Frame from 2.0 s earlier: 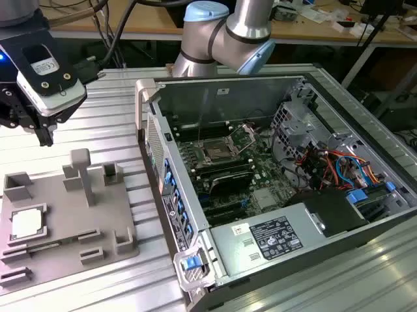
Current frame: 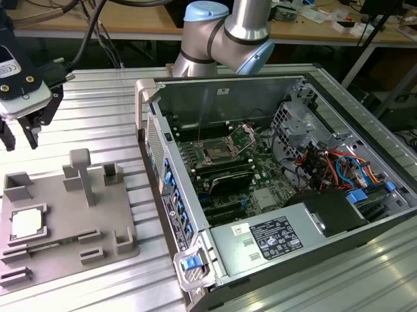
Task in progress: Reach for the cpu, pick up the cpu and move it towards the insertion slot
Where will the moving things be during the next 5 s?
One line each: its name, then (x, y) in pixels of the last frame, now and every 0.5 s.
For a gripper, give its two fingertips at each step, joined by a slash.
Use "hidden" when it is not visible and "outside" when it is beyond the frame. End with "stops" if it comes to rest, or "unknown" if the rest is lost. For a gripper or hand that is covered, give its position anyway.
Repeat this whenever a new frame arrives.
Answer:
gripper: (33, 147)/(19, 149) (28, 148)/outside (15, 155)/outside (10, 159)/outside (15, 162)/outside (16, 162)/outside (16, 162)/outside (16, 163)/outside (17, 165)/outside stops

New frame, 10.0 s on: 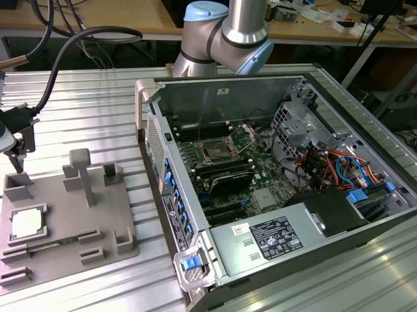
gripper: (21, 170)/outside (21, 171)/outside (22, 176)/outside (22, 179)/outside (23, 182)/outside (23, 183)/outside (23, 183)/outside stops

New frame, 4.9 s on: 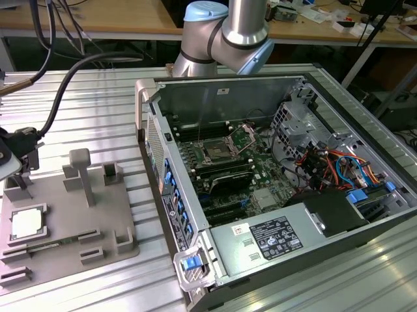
gripper: (25, 186)/outside (25, 187)/outside (26, 189)/outside (27, 191)/outside (27, 192)/outside (28, 192)/outside (28, 194)/outside (29, 196)/outside (30, 199)/outside (32, 202)/outside (34, 204)/outside

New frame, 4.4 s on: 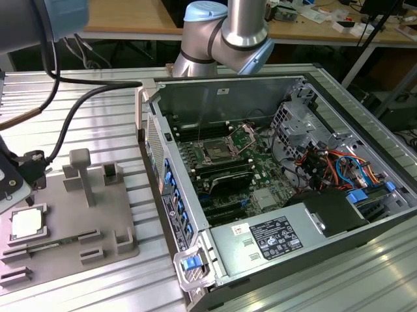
gripper: (32, 201)/outside (34, 204)/outside (35, 206)/outside (37, 208)/outside (37, 209)/outside (37, 209)/outside (39, 212)/outside (42, 215)/(1, 224) stops

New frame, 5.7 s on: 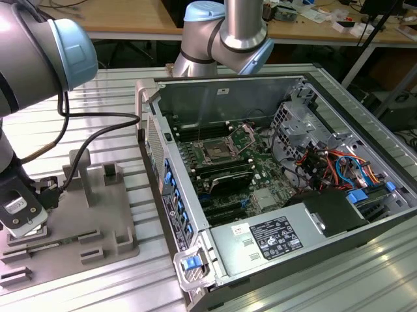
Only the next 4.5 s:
gripper: (45, 217)/(6, 225) (46, 217)/(7, 226) (47, 217)/(9, 225) (48, 217)/(10, 226) (49, 218)/(11, 227) (48, 219)/(11, 227) (46, 219)/(14, 227) stops

